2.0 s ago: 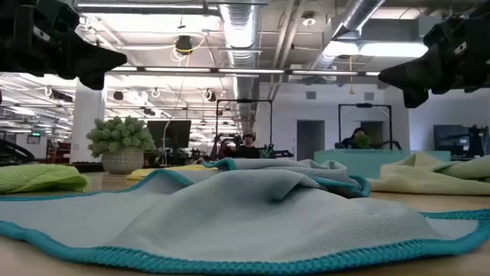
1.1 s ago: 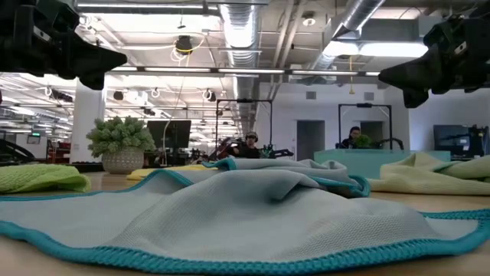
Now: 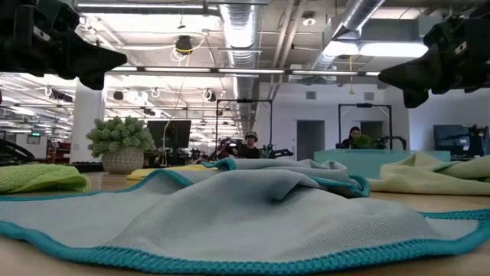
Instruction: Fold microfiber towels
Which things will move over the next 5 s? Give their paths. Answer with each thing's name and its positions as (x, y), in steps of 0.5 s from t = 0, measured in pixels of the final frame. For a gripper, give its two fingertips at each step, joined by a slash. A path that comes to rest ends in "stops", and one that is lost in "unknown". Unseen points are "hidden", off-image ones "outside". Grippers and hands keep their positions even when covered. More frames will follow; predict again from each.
yellow microfiber towel: (205, 172) (205, 172) (205, 172) (205, 172) (205, 172) (205, 172) (205, 172) (205, 172) (205, 172) (205, 172) (209, 156)
robot's left gripper: (127, 61)/(127, 61) (127, 61)/(127, 61) (129, 62)/(129, 62) (133, 66)/(133, 66) (143, 120)/(143, 120) (150, 167)/(145, 173) (139, 182)/(136, 187) (133, 187)/(134, 188) (133, 188)/(133, 188) (134, 188)/(134, 188) (166, 147)/(166, 147)
robot's right gripper: (382, 74)/(380, 77) (382, 74)/(380, 77) (381, 74)/(379, 77) (378, 60)/(376, 63) (346, 82)/(347, 87) (293, 107)/(297, 111) (256, 128)/(260, 131) (252, 177)/(253, 173) (267, 189)/(266, 185) (272, 190)/(272, 187) (274, 163)/(274, 163)

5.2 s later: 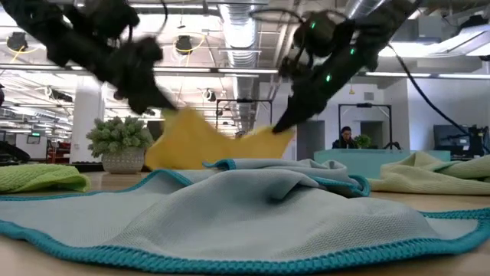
yellow microfiber towel: (211, 147) (229, 97) (226, 122) (204, 155) (219, 120) (241, 90) (245, 111) (240, 116) (232, 121) (215, 142) (211, 158)
robot's left gripper: (181, 106)/(181, 106) (186, 31)/(186, 31) (190, 65)/(190, 65) (145, 133)/(145, 133) (198, 57)/(198, 57) (199, 47)/(199, 47) (202, 76)/(202, 76) (201, 58)/(201, 58) (199, 65)/(199, 65) (132, 149)/(132, 149) (175, 130)/(175, 130)
robot's right gripper: (275, 128)/(275, 128) (274, 39)/(274, 39) (266, 70)/(266, 70) (275, 142)/(275, 142) (266, 66)/(266, 66) (273, 43)/(273, 43) (274, 54)/(274, 54) (275, 55)/(275, 55) (270, 67)/(270, 67) (272, 145)/(272, 145) (272, 137)/(272, 137)

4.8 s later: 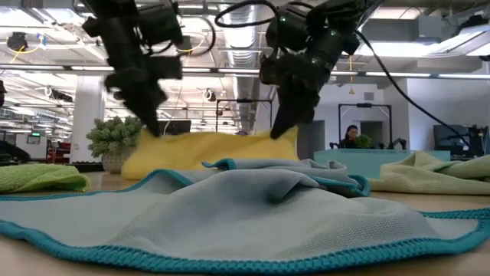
yellow microfiber towel: (211, 155) (211, 166) stops
teal rectangular tray: (382, 164) (382, 164) (382, 164) (382, 164) (381, 162) (378, 155) (377, 159) (374, 163) stops
robot's left gripper: (162, 135)/(162, 135) (178, 154)/(178, 154) (180, 162)/(180, 162) (180, 160)/(180, 160) (182, 161)/(182, 161) (179, 162)/(179, 162) (180, 162)/(180, 162) (179, 159)/(179, 159) (177, 150)/(177, 150) (183, 146)/(183, 146) (177, 146)/(178, 149)
robot's right gripper: (274, 136)/(274, 136) (272, 163)/(272, 163) (265, 161)/(268, 162) (273, 156)/(279, 157) (282, 163)/(288, 165) (284, 173)/(293, 176) (287, 173)/(290, 174) (282, 161)/(282, 161) stops

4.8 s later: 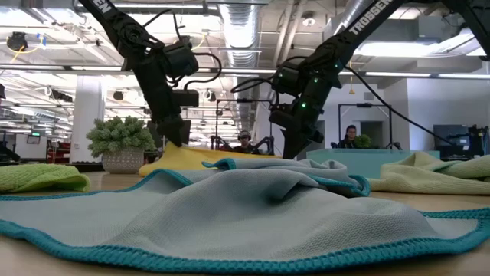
yellow microfiber towel: (210, 162) (211, 171) (211, 171) (208, 172) (205, 173) (196, 176) (198, 177) (193, 178) (193, 178) (196, 177) (199, 176)
robot's left gripper: (179, 145)/(179, 145) (176, 144)/(178, 149) (180, 149)/(182, 152) (164, 166)/(164, 167) (149, 180)/(149, 180) (171, 156)/(171, 156) (155, 184)/(155, 184) (177, 162)/(177, 162) (232, 170)/(232, 170) (214, 183)/(214, 183) (199, 141)/(199, 141)
robot's right gripper: (285, 162)/(285, 162) (281, 160)/(281, 160) (277, 158)/(281, 158) (266, 160)/(269, 162) (262, 158)/(262, 158) (264, 163)/(265, 163) (270, 175)/(270, 175) (253, 153)/(253, 153) (268, 168)/(269, 168) (275, 173)/(275, 173) (270, 154)/(270, 154)

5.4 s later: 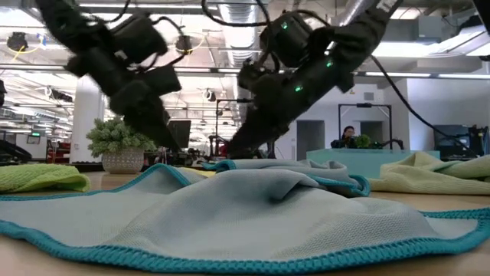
yellow microfiber towel: (202, 175) (202, 175) (202, 175) (202, 175) (202, 175) (202, 175) (202, 175) (202, 175) (207, 162) (222, 120) (227, 105)
robot's left gripper: (180, 152)/(180, 152) (169, 181)/(169, 181) (167, 176)/(167, 176) (161, 147)/(156, 146) (159, 173)/(141, 177) (159, 184)/(150, 188) (156, 186)/(155, 187) (153, 188)/(153, 188) (165, 169)/(165, 169) (193, 50)/(193, 50) (194, 27)/(194, 27)
robot's right gripper: (225, 152)/(225, 152) (232, 178)/(232, 178) (235, 164)/(235, 164) (240, 161)/(237, 159) (243, 174)/(235, 167) (243, 178)/(236, 172) (245, 179)/(241, 175) (244, 201)/(242, 197) (247, 171)/(247, 171) (264, 44)/(264, 44) (260, 26)/(260, 26)

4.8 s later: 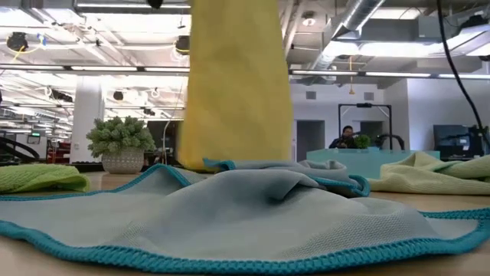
yellow microfiber towel: (236, 86) (221, 130) (217, 152) (221, 155) (227, 157) (227, 157) (229, 167) stops
robot's left gripper: outside (196, 105)/(196, 105) (200, 130)/(200, 130) (200, 142)/(200, 142) (203, 133)/(203, 133) (198, 152)/(198, 152) (197, 168)/(197, 168) (194, 153)/(188, 152) (211, 161)/(210, 160) (221, 153)/(221, 152) (247, 142)/(247, 142)
robot's right gripper: outside (247, 104)/(247, 104) (250, 132)/(250, 132) (268, 152)/(268, 152) (276, 144)/(276, 144) (281, 154)/(281, 154) (279, 163)/(279, 163) (279, 163)/(279, 163) (280, 163)/(280, 164) (272, 149)/(272, 150) (270, 177)/(270, 177)

